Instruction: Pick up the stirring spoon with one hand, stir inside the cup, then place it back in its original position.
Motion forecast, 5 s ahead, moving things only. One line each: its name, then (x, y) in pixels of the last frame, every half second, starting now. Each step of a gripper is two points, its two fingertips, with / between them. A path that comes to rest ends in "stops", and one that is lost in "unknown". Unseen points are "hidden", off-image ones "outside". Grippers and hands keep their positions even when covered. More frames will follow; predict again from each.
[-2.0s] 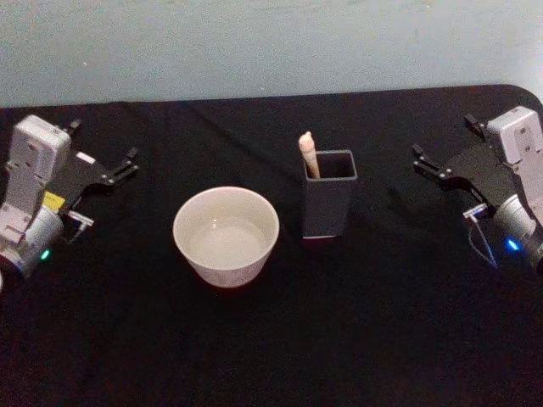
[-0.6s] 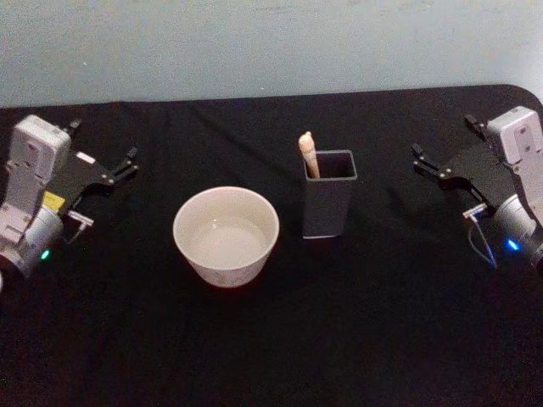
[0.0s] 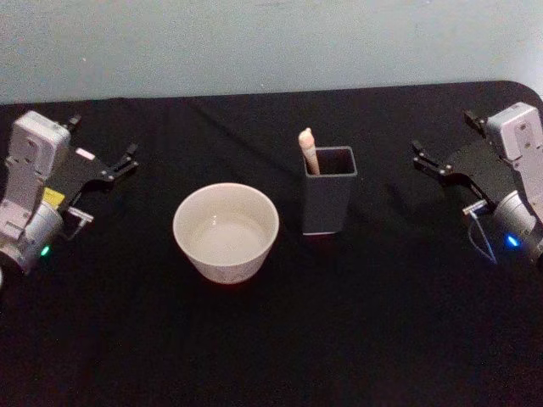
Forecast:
stirring spoon with beige handle: (315, 174) (315, 174) (315, 174) (315, 174) (315, 174) (315, 174) (315, 174) (315, 174) (315, 174) (314, 172) (316, 161)
robot's right gripper: (418, 143)/(468, 115) (411, 139)/(461, 111) (374, 124)/(422, 93) (321, 142)/(362, 107) (294, 150)/(334, 117) (282, 151)/(322, 119) (282, 152)/(322, 120) (282, 153)/(322, 120) (283, 152)/(321, 121) (292, 145)/(312, 127) (299, 140)/(308, 132)

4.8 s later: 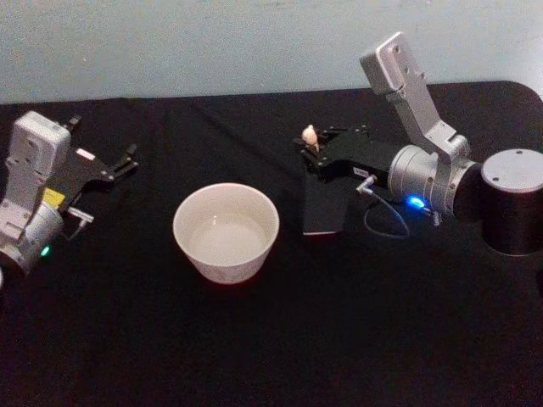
stirring spoon with beige handle: (314, 171) (319, 146) (324, 121) (321, 102) (282, 105) (239, 151) (227, 184) (224, 196) (235, 198) (249, 210) (236, 227)
robot's right gripper: (298, 141)/(308, 132) (302, 136)/(311, 129) (319, 90)/(329, 84) (325, 46)/(337, 40) (286, 51)/(297, 44) (228, 111)/(238, 101) (216, 148)/(225, 139) (212, 164)/(221, 155) (222, 160)/(231, 151) (240, 172)/(249, 162) (229, 194)/(238, 183)

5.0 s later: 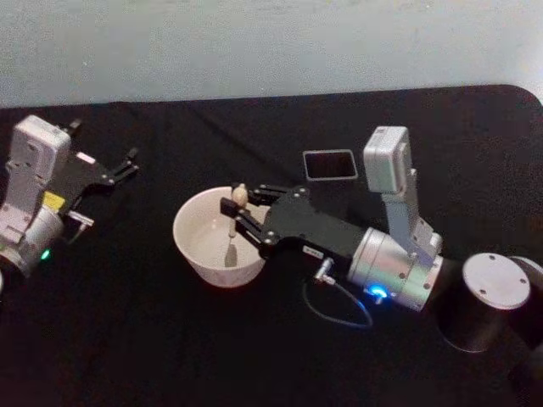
stirring spoon with beige handle: (234, 228) (224, 219) (236, 205) (244, 200) (242, 218) (225, 218) (232, 200) (243, 199) (242, 216) (225, 223) (221, 201)
robot's right gripper: (228, 195)/(236, 184) (208, 182)/(217, 173) (219, 164)/(229, 155) (239, 167)/(248, 158) (233, 188)/(242, 178) (213, 184)/(222, 175) (219, 162)/(229, 153) (236, 162)/(245, 153) (237, 182)/(246, 172) (213, 189)/(222, 179) (209, 163)/(218, 154)

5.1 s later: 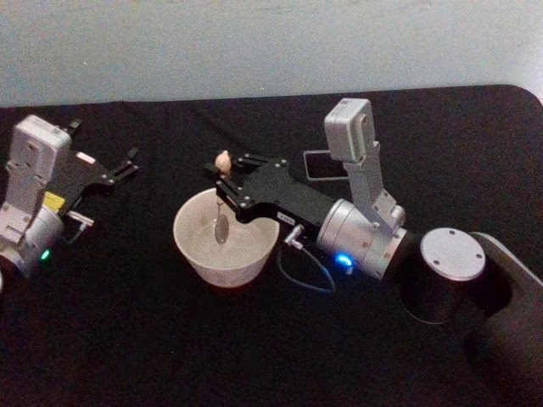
stirring spoon with beige handle: (221, 198) (232, 193) (246, 150) (271, 109) (311, 109) (328, 124) (327, 150) (324, 170) (322, 174) (318, 173) (316, 173)
robot's right gripper: (210, 161)/(220, 152) (225, 158)/(234, 149) (232, 126)/(242, 118) (279, 44)/(291, 37) (322, 59)/(335, 53) (328, 78)/(340, 73) (322, 118)/(333, 113) (318, 137)/(329, 132) (318, 138)/(329, 133) (307, 142)/(337, 127) (299, 146)/(347, 124)

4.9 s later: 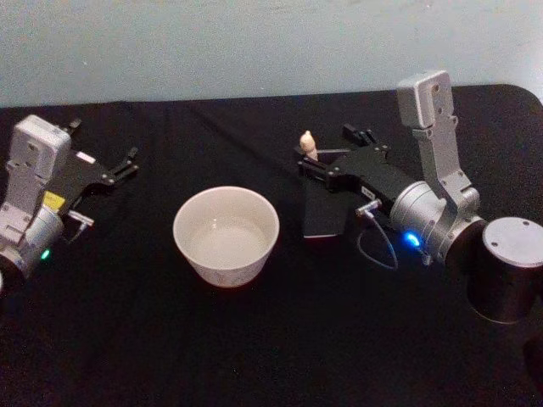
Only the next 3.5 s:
robot's right gripper: (299, 146)/(346, 124) (309, 102)/(360, 84) (369, 97)/(422, 87) (367, 149)/(417, 137) stops

